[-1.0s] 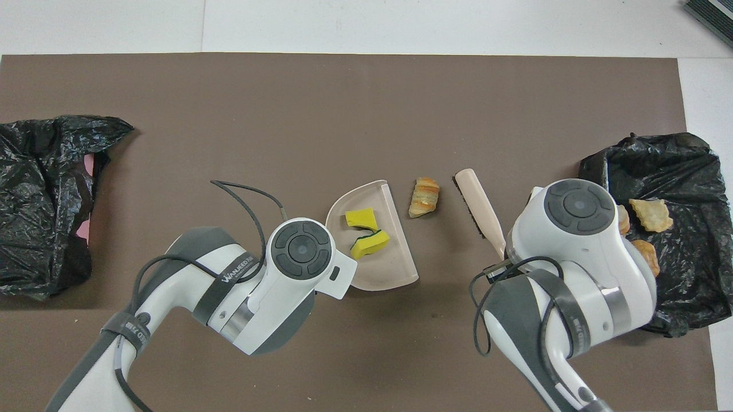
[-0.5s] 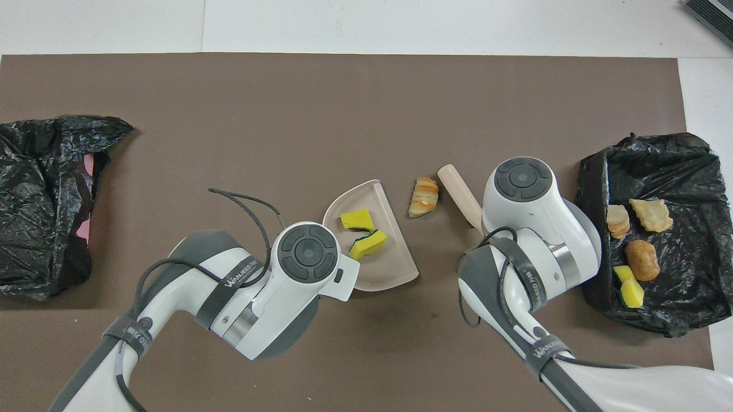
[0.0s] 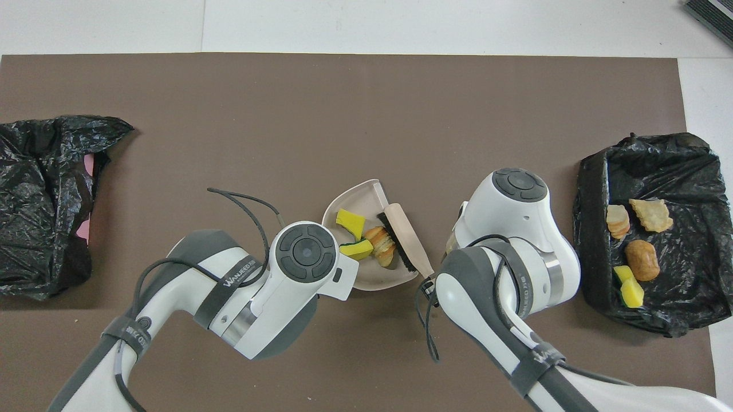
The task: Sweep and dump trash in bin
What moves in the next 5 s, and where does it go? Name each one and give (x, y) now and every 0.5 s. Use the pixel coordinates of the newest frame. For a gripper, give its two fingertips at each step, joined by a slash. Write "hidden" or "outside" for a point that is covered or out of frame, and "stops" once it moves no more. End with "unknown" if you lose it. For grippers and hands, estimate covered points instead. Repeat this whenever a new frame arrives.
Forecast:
beige dustpan: (362, 238) (346, 226) (279, 186) (183, 160) (75, 178) (10, 184) (5, 200) hidden hidden (23, 173) (106, 156)
beige hand brush: (424, 264) (446, 268) (419, 323) (392, 335) (379, 331) stops
striped bread piece: (380, 245) (367, 233) (306, 195) (221, 173) (115, 191) (31, 197) (30, 211) (45, 215) (45, 215) hidden (45, 215)
short yellow sponge piece: (350, 222) (336, 208) (274, 165) (186, 136) (86, 151) (6, 158) (2, 174) (9, 183) hidden hidden (9, 181)
long yellow sponge piece: (355, 250) (342, 236) (275, 198) (180, 173) (71, 187) (1, 191) hidden (0, 206) hidden hidden hidden
robot's left gripper: (299, 273)/(293, 260) (284, 259)/(279, 246) (209, 216)/(205, 201) (97, 188)/(94, 170) outside outside outside outside outside outside (38, 211)/(25, 197)
robot's right gripper: (444, 295)/(435, 301) (462, 305)/(450, 306) (433, 367)/(419, 368) (401, 370)/(389, 371) (387, 364)/(375, 365) (397, 347)/(358, 348) (452, 263)/(408, 263) (552, 205)/(501, 205) (673, 202)/(610, 201) outside/(676, 203) outside/(677, 210)

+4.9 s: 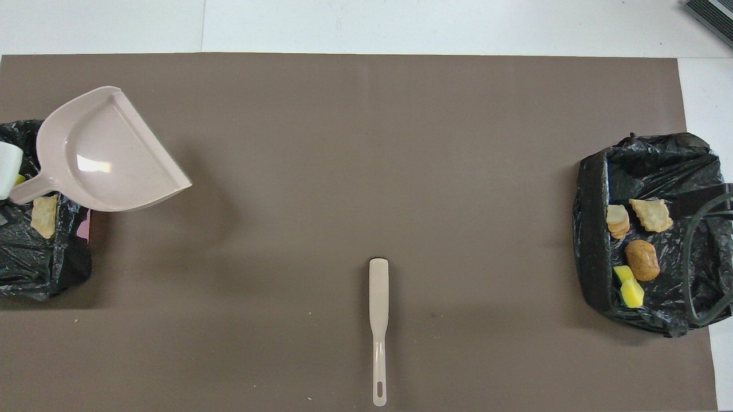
beige dustpan: (92, 156) (214, 155) (299, 164) (351, 168) (366, 165) stops
robot's left gripper: (16, 210)/(4, 195) (178, 223)/(161, 215) (291, 233)/(274, 230) (350, 227)/(335, 225) (371, 218)/(356, 216) (372, 218)/(357, 217) (362, 195)/(318, 196) (291, 166)/(242, 168) (183, 164)/(129, 161) (88, 183)/(30, 180) (89, 209)/(29, 204)
robot's right gripper: outside/(677, 209) outside/(684, 211) outside/(683, 212) outside/(677, 212) outside/(670, 200) outside/(667, 200) outside/(665, 200) outside/(665, 200) outside/(665, 200) outside/(666, 200) outside/(674, 204)

